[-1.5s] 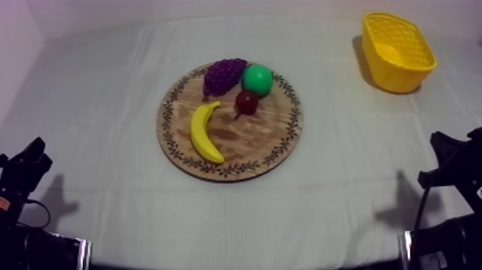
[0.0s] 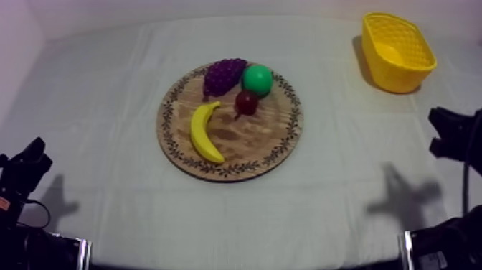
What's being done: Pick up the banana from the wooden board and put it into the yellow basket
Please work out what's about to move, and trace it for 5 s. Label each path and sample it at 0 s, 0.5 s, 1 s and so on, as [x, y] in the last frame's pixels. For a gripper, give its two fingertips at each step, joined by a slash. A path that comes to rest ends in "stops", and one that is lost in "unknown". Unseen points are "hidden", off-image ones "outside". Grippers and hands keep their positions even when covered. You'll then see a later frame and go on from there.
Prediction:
yellow banana: [204, 133] [204, 133] [204, 133] [204, 133] [204, 133] [204, 133] [204, 133] [204, 132] [206, 128] [222, 103] [280, 33]
robot's right gripper: [431, 116]/[434, 115] [372, 52]/[377, 53] [269, 27]/[276, 28] [222, 84]/[229, 83] [200, 116]/[234, 103] [192, 119]/[241, 100] [186, 121]/[226, 104] [183, 140]/[217, 123] [188, 134]/[204, 126] [197, 111]/[213, 104] [261, 21]/[277, 20]

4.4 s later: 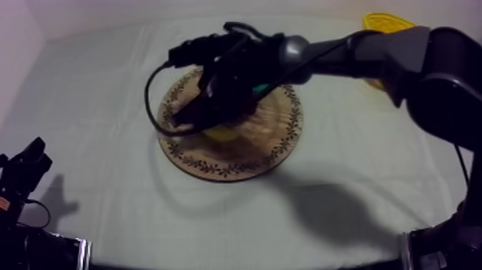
yellow banana: [212, 119] [261, 41] [357, 2] [401, 22] [404, 38] [400, 47] [398, 53] stops
robot's right gripper: [196, 125]/[211, 117] [243, 38]/[259, 36] outside [388, 14]/[400, 18] [391, 31]/[403, 35] [388, 38]/[402, 43] [391, 36]/[404, 42] [428, 40]/[428, 40] [427, 92]/[427, 92] [428, 137]/[428, 137] [436, 140]/[437, 140]

